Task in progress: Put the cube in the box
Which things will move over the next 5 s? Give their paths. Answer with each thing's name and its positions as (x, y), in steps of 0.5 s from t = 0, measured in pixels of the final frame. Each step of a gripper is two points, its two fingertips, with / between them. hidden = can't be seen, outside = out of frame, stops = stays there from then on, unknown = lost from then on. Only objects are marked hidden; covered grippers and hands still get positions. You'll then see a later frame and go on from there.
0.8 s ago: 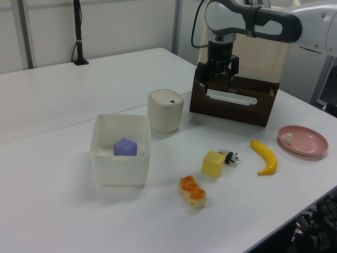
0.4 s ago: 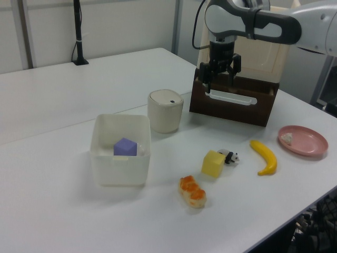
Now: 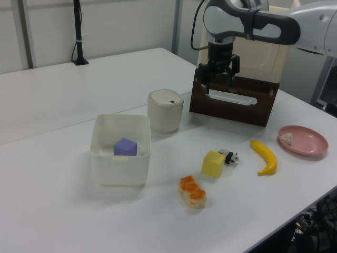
yellow cube: (213, 164) (213, 164) (213, 164) (213, 164) (213, 164) (213, 164) (213, 164) (213, 165) (197, 123) (157, 111) (129, 145)
gripper: (229, 86)/(208, 93) (225, 92)/(204, 99) (206, 98)/(186, 106) (183, 108)/(162, 114) (174, 116)/(152, 123) (194, 116)/(180, 126) (211, 143)/(201, 157) (217, 162)/(211, 176) (203, 122)/(196, 129) (163, 110)/(151, 114) (137, 123)/(116, 127)

